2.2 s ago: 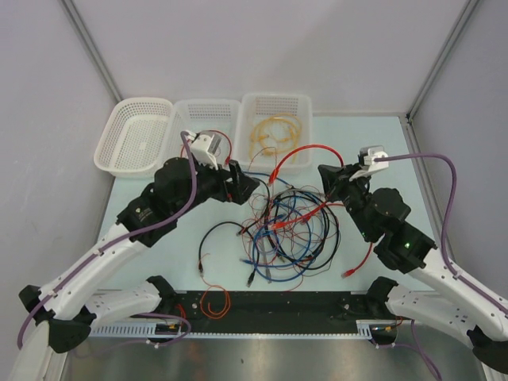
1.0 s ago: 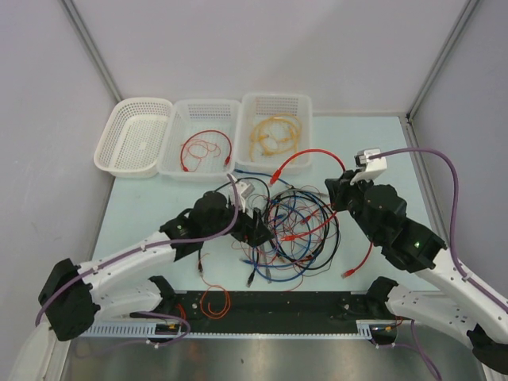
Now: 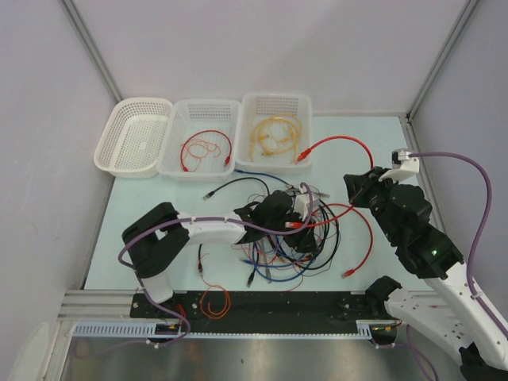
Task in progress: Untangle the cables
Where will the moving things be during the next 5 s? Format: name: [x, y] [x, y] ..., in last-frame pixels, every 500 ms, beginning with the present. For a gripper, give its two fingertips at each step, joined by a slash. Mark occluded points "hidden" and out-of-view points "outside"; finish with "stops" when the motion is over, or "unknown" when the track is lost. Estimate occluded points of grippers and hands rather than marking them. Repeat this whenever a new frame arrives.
red ethernet cable: [330, 181] [334, 182] [338, 183] [344, 180] [350, 177] [346, 177] [339, 178] [332, 180] [331, 182] [322, 191] [310, 209]
thin red wire: [282, 240] [282, 240] [276, 229] [245, 170] [214, 110] [206, 93] [205, 93] [210, 120] [210, 137] stops
robot's left gripper: [311, 242]/[319, 251] [312, 246]/[318, 252] [314, 239]/[314, 239] [281, 199]/[281, 199] [230, 90]/[230, 90] [214, 52]/[214, 52] [202, 38]/[202, 38] [206, 60]/[206, 60] [195, 94]/[222, 94] [230, 105]/[259, 114] [263, 154]/[283, 176]
robot's right gripper: [346, 175]/[346, 175] [349, 178]/[349, 178] [356, 176]/[356, 176] [374, 168]/[374, 168] [372, 169]/[372, 169] [362, 169]/[362, 169] [355, 174]/[355, 174] [350, 178]/[350, 178] [348, 180]/[348, 180] [336, 186]/[336, 186] [319, 198]/[319, 198]

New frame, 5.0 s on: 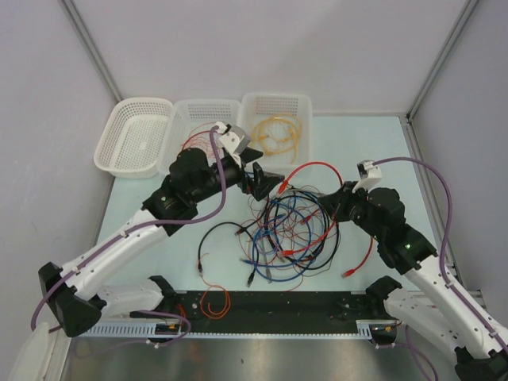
red ethernet cable: [310, 209] [308, 217] [306, 223] [303, 204] [224, 141] [211, 108] [206, 134] [206, 145] stops
short blue ethernet cable: [281, 249] [281, 249] [281, 249] [281, 249] [281, 249] [281, 249] [281, 249] [281, 249] [281, 249] [283, 250] [280, 239]
robot's left gripper: [263, 154]/[283, 176] [268, 157]/[285, 181] [290, 186]/[296, 200] [289, 188]/[289, 188] [222, 128]/[222, 128] [198, 85]/[198, 85] [182, 116]/[207, 108] [222, 138]/[252, 140] [239, 224]/[263, 232] [253, 255]/[266, 261] [258, 237]/[258, 237]
robot's right gripper: [319, 199]/[319, 199] [319, 207]/[319, 207] [312, 210]/[312, 210] [308, 208]/[324, 205] [320, 202]/[341, 201] [321, 198]/[342, 199] [323, 195]/[343, 196] [317, 198]/[336, 199] [304, 224]/[321, 223] stops

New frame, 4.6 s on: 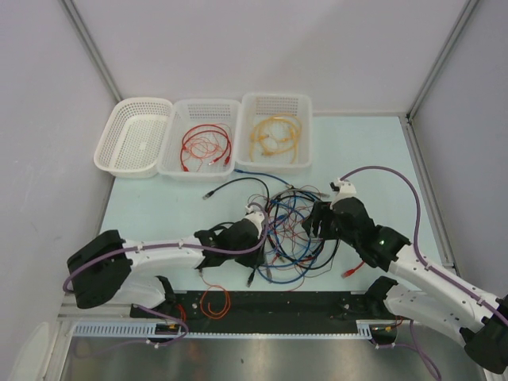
short blue ethernet cable: [283, 250] [278, 237] [262, 219] [263, 207] [269, 204] [273, 202] [301, 220] [299, 226] [286, 217] [241, 172] [241, 173]
tangle of black, blue and red cables: [284, 230] [284, 227] [276, 222] [274, 222] [274, 223] [274, 224] [272, 228] stops
robot's left gripper: [256, 257]/[263, 260] [257, 229]/[257, 229] [242, 200]/[242, 200] [248, 187]/[248, 187] [253, 186]/[253, 186] [248, 186]/[257, 190] [223, 182]/[251, 191] [270, 187]/[291, 207] [284, 199]/[284, 199] [219, 138]/[219, 138] [225, 140]/[225, 140]
robot's right gripper: [303, 224]/[320, 223] [305, 219]/[321, 219] [300, 207]/[314, 203] [271, 225]/[282, 216] [255, 240]/[263, 226] [253, 232]/[254, 231] [281, 222]/[281, 222] [276, 231]/[276, 231] [270, 239]/[282, 226] [289, 223]/[311, 212] [277, 200]/[300, 192]

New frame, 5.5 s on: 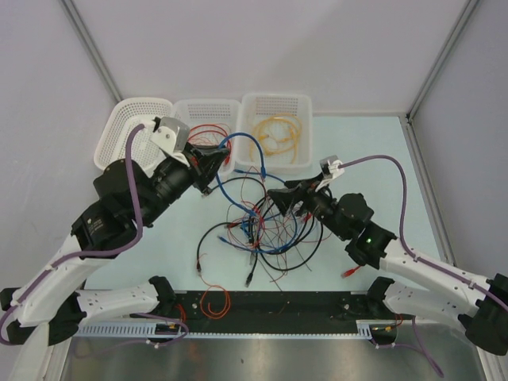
short blue ethernet cable: [241, 175] [242, 179] [247, 187] [253, 182] [243, 162] [242, 157] [220, 132] [173, 82] [151, 41] [172, 58] [205, 106]
robot's left gripper: [227, 147]/[227, 147] [230, 153]/[230, 153] [240, 167]/[240, 167] [246, 162]/[246, 162] [230, 138]/[230, 138] [228, 134]/[228, 134] [216, 137]/[216, 137] [144, 78]/[144, 78] [110, 31]/[110, 31] [151, 56]/[151, 56] [201, 86]/[201, 86]
robot's right gripper: [268, 190]/[284, 182] [256, 202]/[266, 196] [263, 195]/[263, 195] [263, 207]/[263, 207] [279, 222]/[301, 211] [252, 226]/[269, 213] [300, 195]/[300, 195] [326, 204]/[326, 204] [326, 224]/[326, 224] [316, 229]/[316, 229] [285, 246]/[286, 246]

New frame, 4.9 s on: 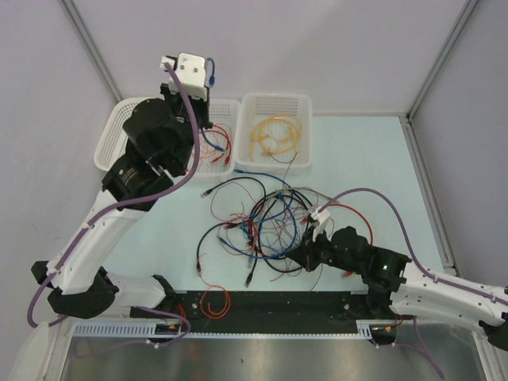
short blue ethernet cable: [208, 105] [186, 110] [165, 116] [153, 120] [158, 121] [136, 101] [129, 118] [122, 143] [121, 149] stops
robot's left gripper: [201, 85]/[201, 85] [161, 88]/[161, 88] [136, 85]/[136, 85] [126, 118]/[126, 118] [133, 116]/[133, 116] [101, 104]/[101, 104] [102, 110]/[102, 110] [98, 115]/[113, 91] [169, 113]/[191, 96] [195, 174]/[217, 163] [189, 195]/[211, 185]
robot's right gripper: [286, 252]/[286, 252] [282, 228]/[306, 216] [293, 204]/[318, 198] [289, 200]/[312, 196] [285, 199]/[308, 196] [285, 199]/[307, 195] [284, 200]/[306, 196] [283, 201]/[305, 198] [292, 186]/[314, 187] [282, 176]/[298, 179] [278, 179]/[285, 180]

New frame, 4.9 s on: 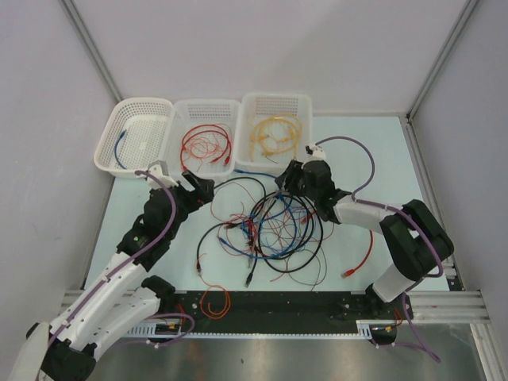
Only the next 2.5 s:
robot's left gripper: [190, 191]/[211, 181] [189, 199]/[211, 189] [187, 205]/[208, 194] [187, 207]/[208, 197] [184, 207]/[207, 198] [189, 203]/[215, 197]
robot's right gripper: [277, 179]/[287, 181] [281, 175]/[281, 175] [284, 151]/[284, 151] [275, 195]/[275, 195] [267, 203]/[290, 196] [291, 195]/[320, 190]

